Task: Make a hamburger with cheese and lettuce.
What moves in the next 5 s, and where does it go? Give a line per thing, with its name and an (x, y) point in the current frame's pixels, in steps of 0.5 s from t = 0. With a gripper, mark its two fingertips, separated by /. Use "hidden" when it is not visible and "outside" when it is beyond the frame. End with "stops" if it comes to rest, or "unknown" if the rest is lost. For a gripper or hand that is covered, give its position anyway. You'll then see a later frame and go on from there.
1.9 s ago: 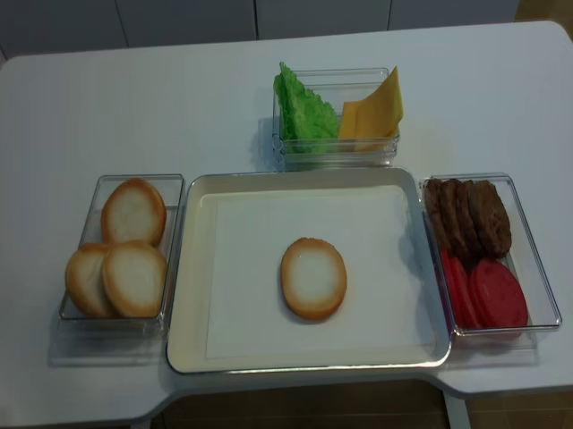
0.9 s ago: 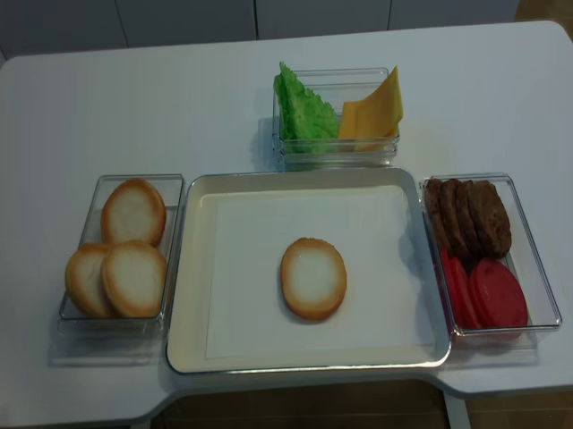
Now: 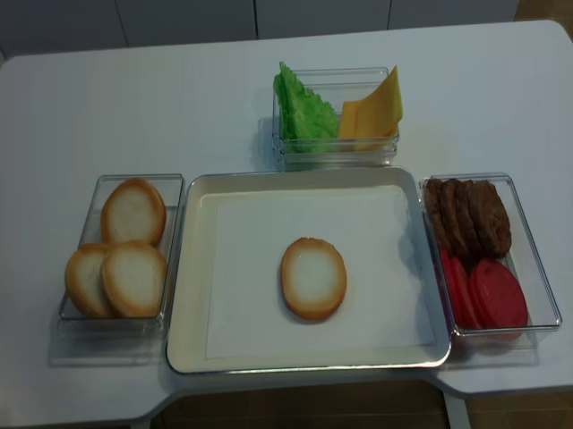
green lettuce leaf: (306, 108) (306, 108) (306, 108) (306, 108) (306, 108) (306, 108) (306, 108) (308, 107) (310, 105) (311, 92) (320, 61)
black robot gripper: outside (544, 212)/(566, 245) (443, 80)/(474, 94) (357, 60)/(389, 62) (313, 69)/(344, 71) (289, 81)/(317, 83) (286, 88)/(312, 91) (293, 94)/(306, 95) (297, 91)/(304, 91) (299, 72)/(306, 72) (312, 39)/(319, 39)

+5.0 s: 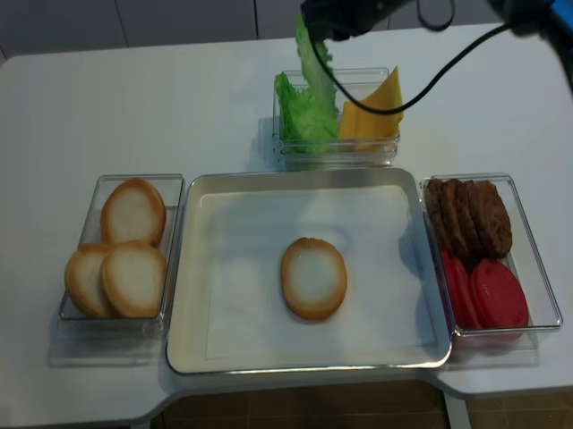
green lettuce leaf: (316, 63) (367, 42) (397, 141) (384, 214) (366, 230) (347, 242) (336, 251) (328, 257) (316, 267) (310, 273) (310, 273)
black robot gripper: (312, 39)/(319, 39) outside outside (376, 174)/(385, 174) (359, 197)/(368, 197) (339, 209)/(347, 208) (317, 223)/(325, 222) (304, 234)/(312, 232) (291, 238)/(312, 235) (313, 237)/(344, 227) (407, 196)/(438, 184)

